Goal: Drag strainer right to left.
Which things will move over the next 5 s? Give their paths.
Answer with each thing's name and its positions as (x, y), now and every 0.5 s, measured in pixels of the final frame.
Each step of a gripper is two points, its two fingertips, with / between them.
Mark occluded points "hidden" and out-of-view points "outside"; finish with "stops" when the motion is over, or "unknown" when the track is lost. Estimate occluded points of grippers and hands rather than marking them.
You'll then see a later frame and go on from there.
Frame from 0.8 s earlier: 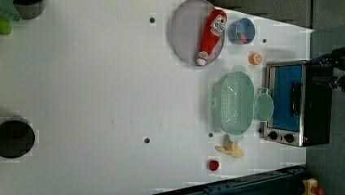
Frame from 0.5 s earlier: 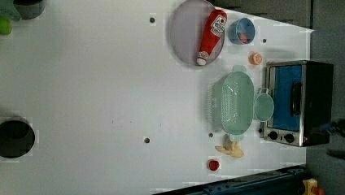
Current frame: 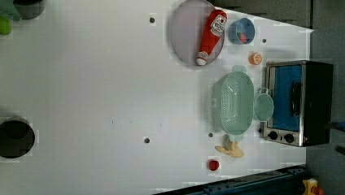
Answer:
green oval strainer: (233, 103) (233, 103) (233, 103) (233, 103) (230, 102) (219, 101) (207, 104) (188, 107) (177, 105) (164, 104) (147, 108)
black robot gripper: (327, 126)/(335, 148) (267, 111)/(274, 133) (228, 97)/(232, 120) (222, 91)/(223, 114) (219, 92)/(220, 116) (206, 94)/(208, 120) (193, 94)/(195, 120) (173, 95)/(175, 121) (158, 92)/(161, 118) (143, 92)/(146, 120) (125, 95)/(128, 124)

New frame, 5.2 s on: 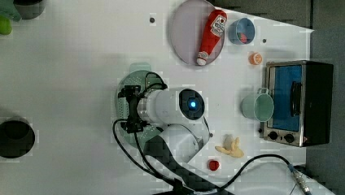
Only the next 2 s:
black robot gripper: (118, 96)/(121, 126) (113, 96)/(116, 124) (117, 94)/(122, 122) (172, 86)/(179, 114) (250, 53)/(259, 83)

